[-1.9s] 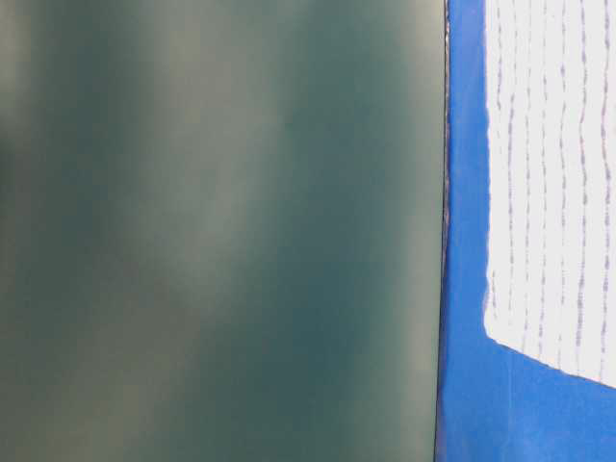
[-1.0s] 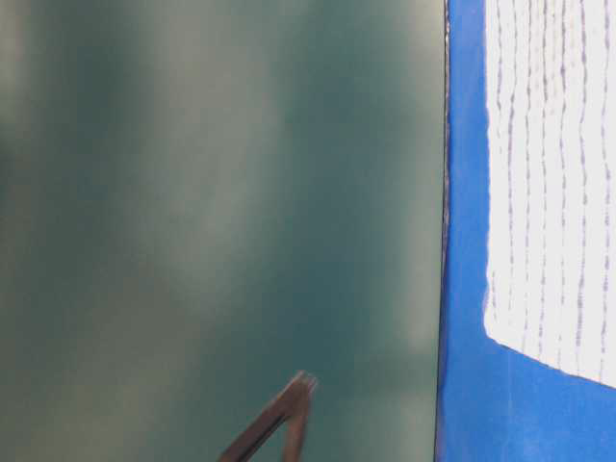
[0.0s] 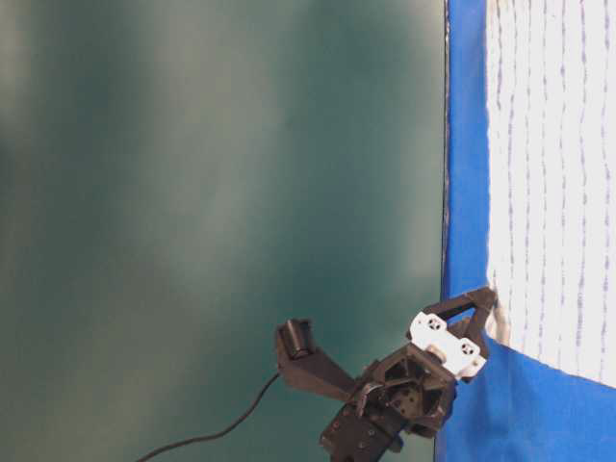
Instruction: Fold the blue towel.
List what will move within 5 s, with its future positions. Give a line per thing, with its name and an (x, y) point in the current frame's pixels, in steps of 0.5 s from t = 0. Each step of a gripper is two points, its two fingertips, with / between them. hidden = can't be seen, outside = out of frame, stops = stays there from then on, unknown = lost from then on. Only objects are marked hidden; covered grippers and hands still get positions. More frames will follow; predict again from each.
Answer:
blue-striped white towel: (553, 144) (553, 144) (545, 148) (529, 145) (559, 149) (585, 159) stops
robot's left gripper: (455, 318)/(477, 285) (471, 304)/(473, 301) (427, 298)/(430, 295) (405, 312)/(407, 310) (448, 343)/(452, 343) (499, 348)/(504, 350) (522, 348)/(532, 350) (460, 338)/(496, 341) (472, 328)/(506, 322) (529, 325)/(572, 318) (563, 337)/(569, 337)

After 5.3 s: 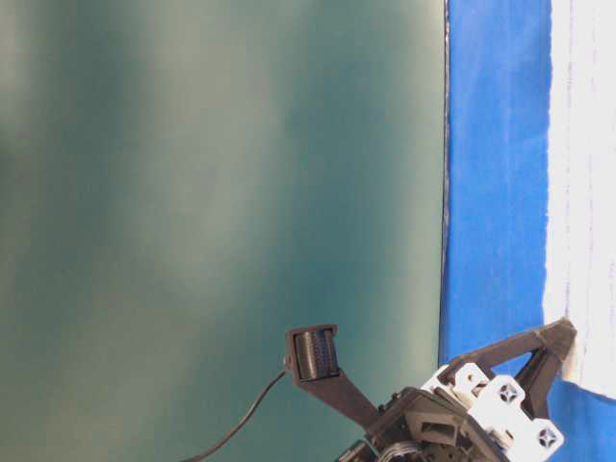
blue-striped white towel: (587, 159) (541, 169) (459, 173) (452, 169) (462, 135) (514, 87) (520, 38) (554, 35) (562, 86) (561, 123) (561, 133)
robot's left gripper: (562, 336)/(567, 336) (469, 337)/(472, 336) (340, 331)/(342, 332) (331, 316)/(332, 317) (368, 196)/(371, 196) (419, 37)/(423, 32) outside outside outside outside outside
robot's right gripper: outside outside outside outside (332, 2)/outside (327, 112)/(323, 101) (326, 99)/(321, 88) (349, 89)/(343, 78) (391, 180)/(383, 170) (394, 194)/(386, 183) (411, 208)/(381, 182)

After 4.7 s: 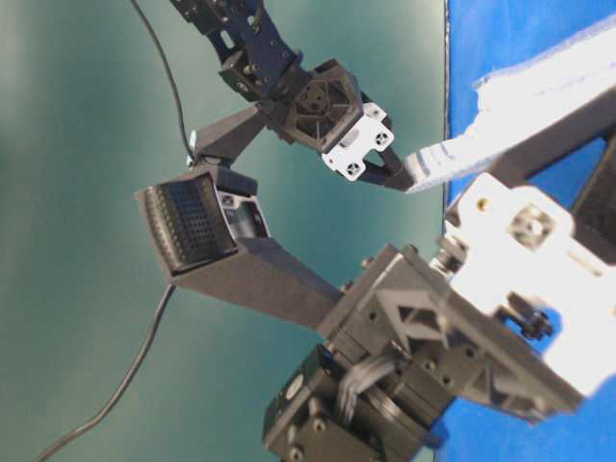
blue-striped white towel: (563, 125) (560, 138) (558, 146) (558, 146) (558, 146) (558, 146) (558, 146) (558, 146) (558, 146) (551, 151) (532, 155)
robot's left gripper: outside (471, 147)/(501, 134) (315, 266)/(316, 260) (284, 362)/(283, 360) (286, 345)/(287, 342) (336, 249)/(360, 219) (432, 226)/(462, 192) (465, 212)/(472, 204) (473, 209)/(477, 205) (450, 217)/(453, 213) (406, 220)/(409, 216)
robot's right gripper: (398, 194)/(390, 183) (391, 203)/(364, 182) (347, 102)/(328, 94) (359, 5)/(348, 11) (356, 11)/(346, 15) (375, 72)/(363, 46) (467, 105)/(449, 75) (477, 100)/(468, 86) (479, 100)/(472, 89) (456, 112)/(450, 101) (417, 113)/(411, 101)

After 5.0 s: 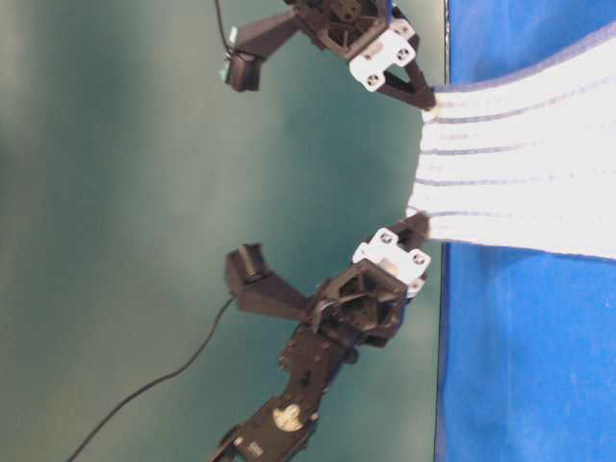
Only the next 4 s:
blue-striped white towel: (532, 155) (529, 151) (559, 142) (592, 138) (592, 141) stops
robot's left gripper: (406, 220)/(409, 216) (424, 227)/(428, 224) (498, 227)/(504, 226) (601, 229)/(611, 230) (605, 233)/outside (557, 252)/(602, 257) (285, 443)/outside outside outside
robot's right gripper: (417, 113)/(412, 101) (420, 86)/(413, 79) (485, 47)/(474, 49) (589, 11)/(570, 18) (604, 10)/(584, 18) (600, 18)/(554, 39) outside outside outside

